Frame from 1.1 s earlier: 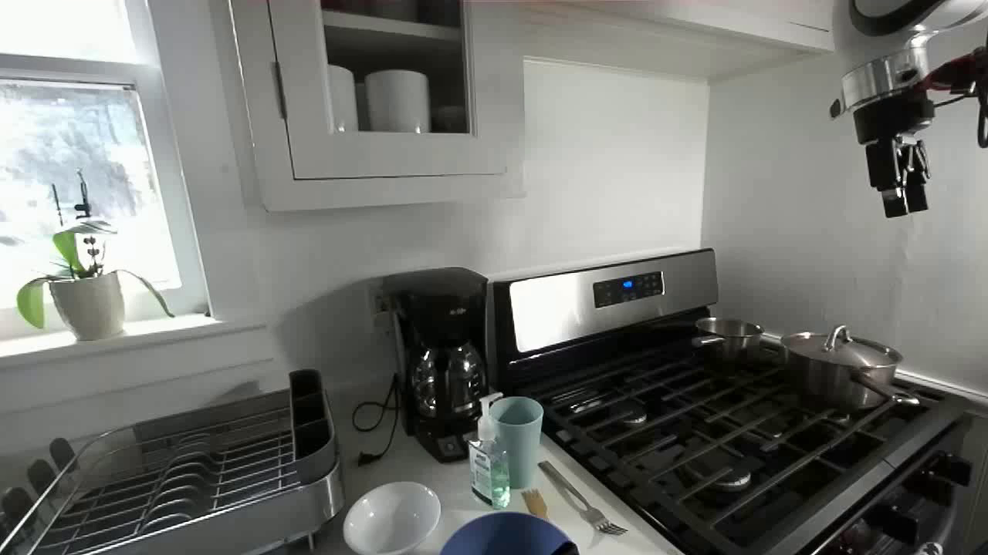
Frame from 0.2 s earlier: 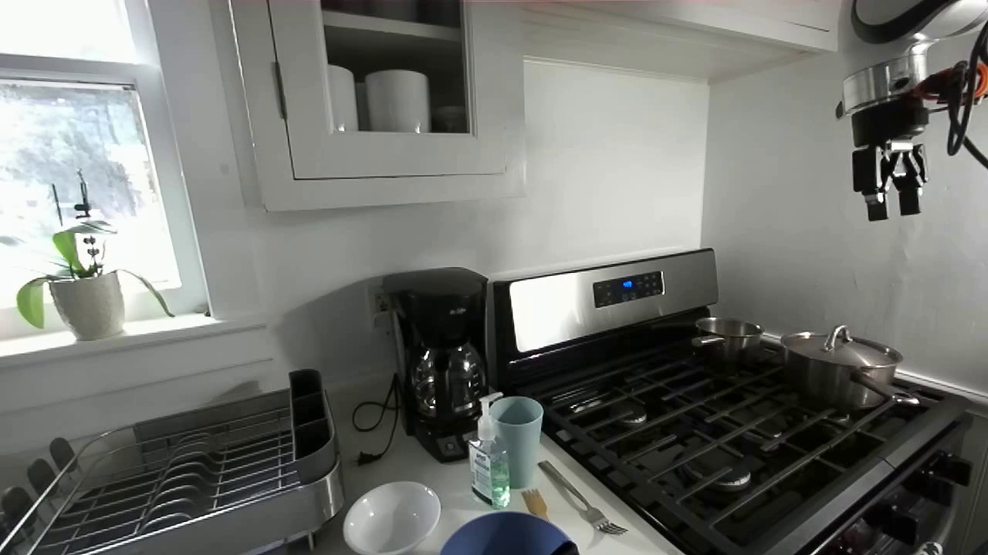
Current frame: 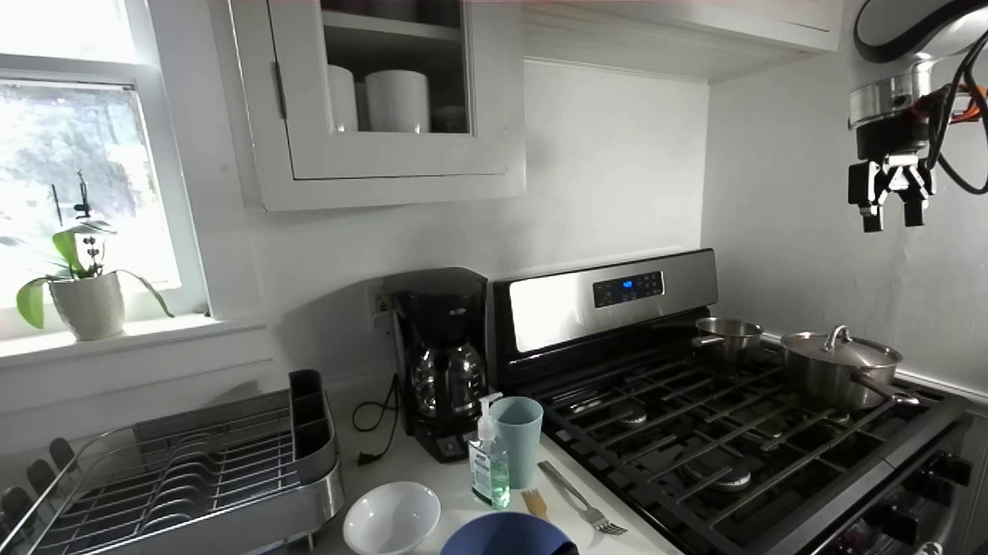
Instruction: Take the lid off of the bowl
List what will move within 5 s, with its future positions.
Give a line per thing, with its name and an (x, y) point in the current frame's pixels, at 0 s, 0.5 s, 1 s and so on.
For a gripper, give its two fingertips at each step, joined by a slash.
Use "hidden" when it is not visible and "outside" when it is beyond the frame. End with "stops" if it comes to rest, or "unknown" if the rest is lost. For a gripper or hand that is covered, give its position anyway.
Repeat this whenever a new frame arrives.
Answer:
steel pot lid: (841, 347) (841, 347) (841, 347) (841, 347) (841, 347) (841, 347) (841, 347) (843, 341) (838, 322) (804, 294) (768, 283)
gripper: (917, 227)/(876, 233) (925, 274)/(866, 279) (913, 307)/(849, 305) (914, 322)/(850, 317) (904, 325)/(843, 319) (885, 338)/(828, 327) (867, 342)/(834, 335) (850, 336)/(842, 334) (854, 314)/(845, 313) (808, 280)/(800, 279) (773, 273)/(766, 272)

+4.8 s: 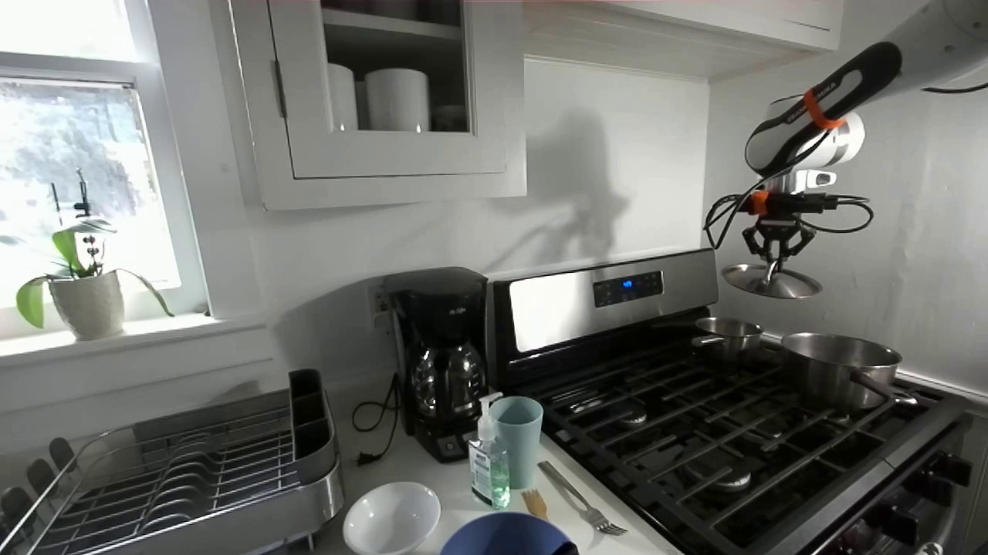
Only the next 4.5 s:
steel pot lid: (772, 281) (762, 286) (755, 290) (735, 306) (732, 315) (732, 317) (732, 321) stops
gripper: (781, 271)/(774, 271) (769, 274)/(763, 274) (761, 281)/(755, 281) (742, 296)/(736, 296) (740, 306)/(734, 305) (744, 310)/(738, 309) (741, 314)/(735, 314) (744, 317)/(735, 317) (756, 304)/(727, 302) (779, 262)/(736, 264)

